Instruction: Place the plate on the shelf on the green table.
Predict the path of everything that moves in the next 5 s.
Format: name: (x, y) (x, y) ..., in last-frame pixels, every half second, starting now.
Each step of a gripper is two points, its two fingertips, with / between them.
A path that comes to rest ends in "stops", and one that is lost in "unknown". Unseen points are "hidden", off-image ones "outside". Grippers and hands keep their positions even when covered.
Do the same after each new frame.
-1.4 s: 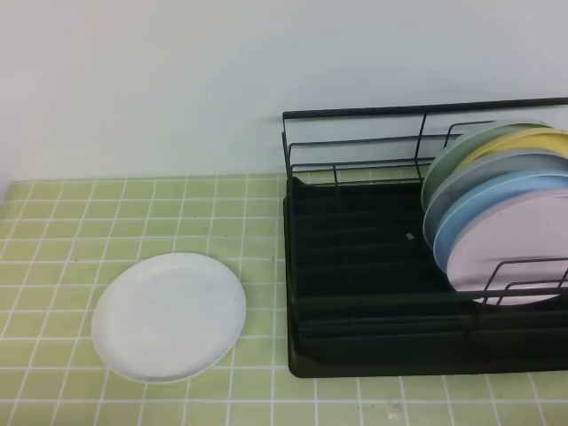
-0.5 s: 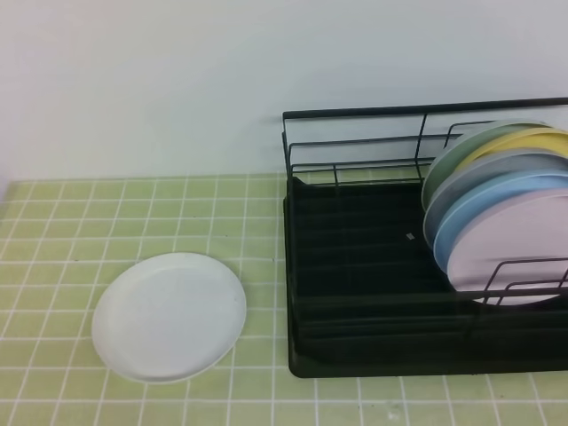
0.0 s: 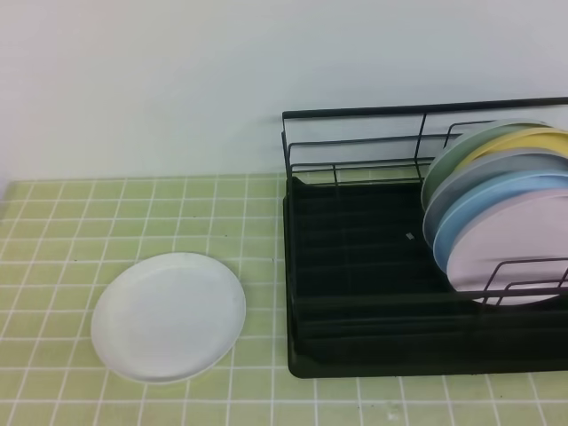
white plate: (169, 318) (169, 318) (169, 318) (169, 318) (169, 318) (169, 318) (171, 319) (174, 322) (176, 316) (176, 239) (321, 162)
left gripper: outside outside outside (101, 239)/(95, 255) (125, 275)/(113, 301) (135, 291)/(121, 318) (139, 294)/(124, 318) (140, 294)/(126, 312) (136, 281)/(126, 293) (109, 207)/(102, 218) (199, 105)/(195, 121)

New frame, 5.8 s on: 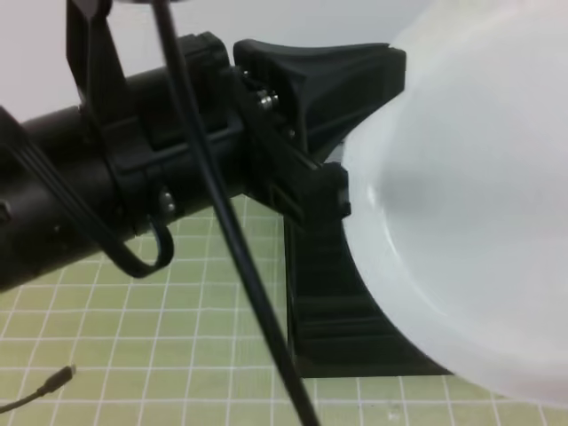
white plate: (555, 195) (563, 204) (566, 231) (566, 213) (564, 118) (555, 103) (547, 150) (540, 198) (542, 201) (539, 217) (536, 231)
left gripper: (403, 67)/(399, 87) (421, 78)/(417, 97) (466, 98)/(492, 168) (463, 81)/(502, 182) (386, 22)/(373, 58) outside outside outside outside outside outside

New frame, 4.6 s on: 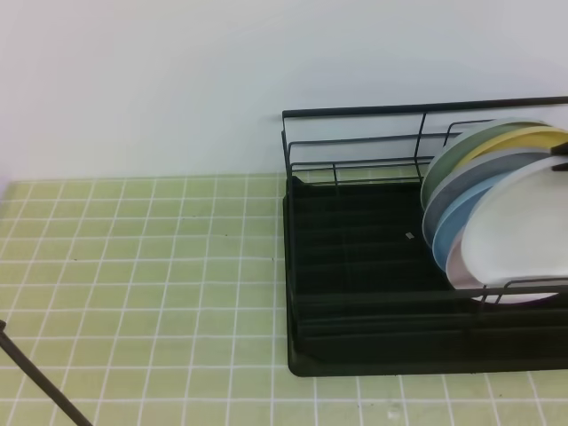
white plate: (538, 222) (535, 234) (530, 248) (526, 260) (524, 267) stops
right gripper: (552, 151)/(553, 169) (551, 148)/(551, 180) (552, 156)/(552, 197) (554, 169)/(554, 213) (554, 182)/(554, 224) (548, 192)/(550, 235) (546, 195)/(550, 246) outside outside outside outside

